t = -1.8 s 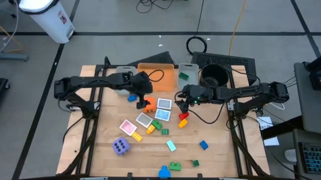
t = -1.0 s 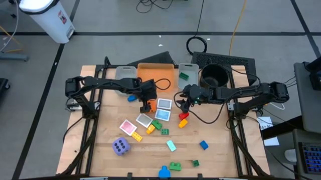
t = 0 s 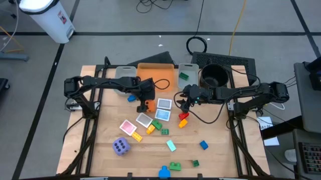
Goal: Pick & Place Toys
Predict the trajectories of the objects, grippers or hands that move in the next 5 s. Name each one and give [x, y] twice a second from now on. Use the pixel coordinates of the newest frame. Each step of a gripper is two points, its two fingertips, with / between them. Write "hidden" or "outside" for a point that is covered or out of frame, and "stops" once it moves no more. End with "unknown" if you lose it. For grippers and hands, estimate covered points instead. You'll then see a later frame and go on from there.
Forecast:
orange die: [148, 105] [148, 105] [148, 105] [147, 105] [147, 104] [146, 102] [145, 102] [144, 101] [142, 101] [143, 98] [149, 92]
robot's left gripper: [148, 98]/[147, 109] [148, 99]/[147, 109] [148, 98]/[147, 109] [147, 96]/[146, 107] [146, 92]/[146, 104] [145, 94]/[146, 105] [145, 94]/[147, 106] [143, 93]/[145, 105] [141, 94]/[143, 106] [140, 93]/[143, 104] [147, 72]/[150, 84]

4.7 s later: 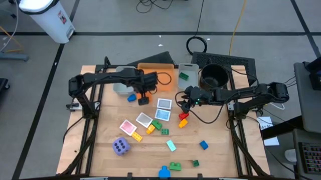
orange die: [144, 96] [152, 89] [159, 83] [165, 78] stops
robot's left gripper: [143, 86]/[145, 99] [144, 63]/[148, 75] [143, 60]/[147, 71] [146, 62]/[149, 73] [155, 59]/[160, 68] [143, 82]/[147, 89] [132, 101]/[137, 108] [124, 114]/[132, 120] [132, 111]/[139, 115] [146, 104]/[148, 105] [146, 102]/[148, 103]
robot's right gripper: [178, 102]/[181, 98] [178, 102]/[181, 98] [178, 99]/[181, 95] [178, 98]/[182, 94] [178, 98]/[182, 94] [176, 97]/[179, 93] [173, 94]/[176, 90] [172, 93]/[175, 89] [173, 105]/[174, 101] [180, 123]/[178, 117] [186, 119]/[184, 112]

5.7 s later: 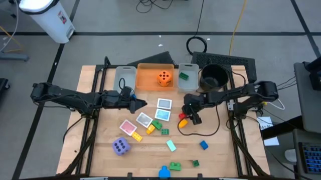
red toy brick: [184, 116] [182, 114] [181, 113] [180, 111] [177, 110] [176, 110] [176, 110] [176, 111] [178, 111] [180, 109] [182, 107]
robot's right gripper: [186, 118]/[184, 112] [184, 116]/[183, 110] [184, 112]/[183, 108] [184, 108]/[184, 108] [184, 108]/[184, 107] [178, 104]/[178, 98] [173, 108]/[172, 101] [175, 112]/[173, 107] [180, 115]/[178, 109] [184, 114]/[182, 108] [181, 108]/[180, 102]

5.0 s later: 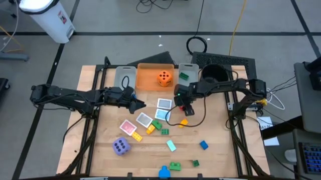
red toy brick: [182, 107] [183, 107] [183, 107] [183, 107] hidden hidden [180, 74] [183, 72] [189, 70] stops
robot's right gripper: [181, 108]/[180, 102] [184, 108]/[181, 102] [185, 109]/[181, 104] [185, 109]/[182, 104] [183, 107]/[182, 104] [182, 102]/[181, 102] [176, 83]/[176, 83] [184, 62]/[184, 62] [186, 69]/[186, 68] stops

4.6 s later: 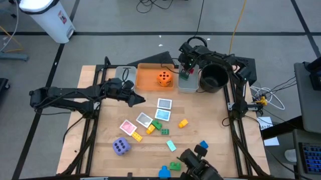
robot's left gripper: [144, 99]/[146, 101] [144, 98]/[145, 100] [144, 98]/[145, 100] [144, 98]/[145, 100] [144, 98]/[145, 100] [146, 92]/[147, 94] [147, 92]/[148, 94] [147, 102]/[148, 104] [146, 111]/[147, 114] [146, 116]/[145, 120] [146, 116]/[145, 120]
robot's right gripper: [187, 68]/[187, 68] [188, 68]/[188, 68] [189, 72]/[190, 72] [188, 72]/[189, 71] [187, 70]/[190, 66] [184, 60]/[187, 57] [168, 94]/[169, 92] [171, 124]/[170, 122] [176, 121]/[178, 119] [184, 120]/[186, 119] [186, 120]/[188, 119]

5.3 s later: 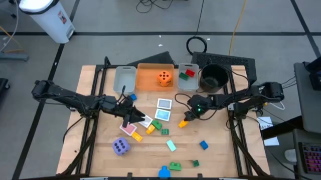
yellow toy brick: [183, 123] [182, 124] [179, 122] [170, 99] [164, 80] [157, 84] [146, 85] [143, 86] stops
robot's left gripper: [146, 116]/[145, 120] [146, 116]/[145, 120] [146, 116]/[145, 120] [146, 116]/[145, 120] [146, 113]/[146, 117] [148, 100]/[146, 102] [147, 88]/[145, 91] [146, 86]/[144, 89] stops
robot's right gripper: [184, 120]/[186, 120] [182, 123]/[184, 122] [178, 121]/[178, 121] [168, 93]/[168, 93] [166, 80]/[166, 80] [159, 85]/[159, 85] [149, 86]/[149, 86] [145, 87]/[145, 87] [146, 86]/[146, 86] [146, 87]/[146, 86] [145, 89]/[146, 86]

